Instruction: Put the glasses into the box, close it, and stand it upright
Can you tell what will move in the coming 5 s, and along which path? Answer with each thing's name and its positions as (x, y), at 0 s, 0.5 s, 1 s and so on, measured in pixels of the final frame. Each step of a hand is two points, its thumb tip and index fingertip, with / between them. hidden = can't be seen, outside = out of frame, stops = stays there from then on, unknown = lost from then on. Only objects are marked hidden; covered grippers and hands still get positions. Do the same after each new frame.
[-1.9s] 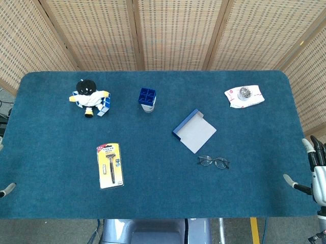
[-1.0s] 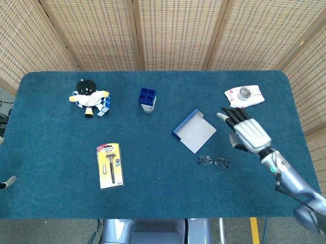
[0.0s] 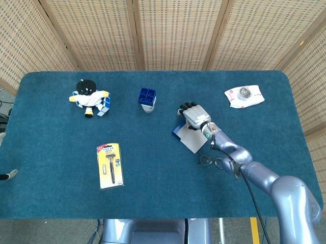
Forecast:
blue folding glasses box: (195, 131) (195, 132) (198, 134) (200, 136) (200, 137) (200, 139) stops
left robot hand: (17, 170)/(5, 134) (18, 170)/(6, 133) (22, 171)/(12, 134) (25, 172)/(16, 135) (24, 172)/(15, 135) (25, 173)/(17, 135) (28, 174)/(20, 136) (29, 176)/(23, 138) (27, 178)/(21, 140) stops
right robot hand: (188, 125)/(179, 113) (196, 124)/(189, 114) (216, 126)/(210, 119) (225, 122)/(219, 111) (216, 122)/(208, 107) (218, 125)/(210, 112) (226, 135)/(222, 120) (227, 151)/(226, 138) (219, 160)/(218, 151) (217, 162)/(216, 154) (216, 163)/(215, 156)

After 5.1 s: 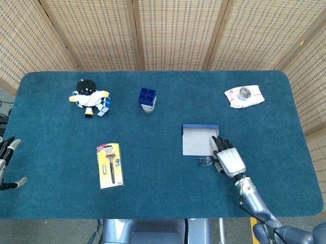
thin-framed glasses: (213, 162) (214, 161) (212, 158) (209, 149) (204, 139) (202, 137) (202, 135) stops
right robot hand: (215, 163)/(214, 157) (215, 162)/(215, 157) (214, 158)/(213, 153) (211, 150)/(209, 144) (208, 142)/(204, 134) (205, 139)/(201, 131) (205, 137)/(201, 129) (205, 137)/(199, 124) (205, 139)/(196, 118) (206, 142)/(195, 119) (209, 144)/(203, 132)

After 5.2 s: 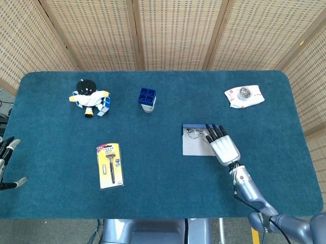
blue folding glasses box: (200, 140) (200, 140) (200, 140) (200, 140) (200, 140) (200, 140) (200, 138) (199, 134) (200, 133) (202, 135) (204, 136)
right robot hand: (210, 144)/(206, 137) (208, 142)/(205, 131) (208, 143)/(204, 133) (207, 148)/(201, 137) (202, 158)/(194, 144) (201, 156)/(194, 143) (201, 155)/(194, 144) (201, 151)/(195, 140) (201, 148)/(195, 137) (204, 147)/(198, 138) (207, 146)/(203, 138)

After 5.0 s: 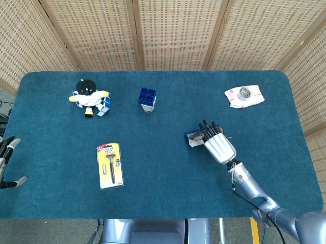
blue folding glasses box: (204, 136) (214, 150) (216, 154) (214, 153) (213, 152) (212, 151) (212, 151) (212, 151) (213, 152) (215, 153) (217, 154)
thin-framed glasses: (205, 135) (214, 150) (216, 154) (215, 153) hidden hidden hidden hidden hidden hidden hidden
right robot hand: (207, 146)/(203, 138) (215, 160)/(212, 154) (216, 162)/(213, 156) (213, 159)/(209, 153) (210, 156)/(207, 150) (208, 154)/(202, 144) (207, 152)/(197, 135) (210, 155)/(198, 141) (212, 159)/(201, 147) (216, 162)/(200, 145) (231, 165)/(214, 139)

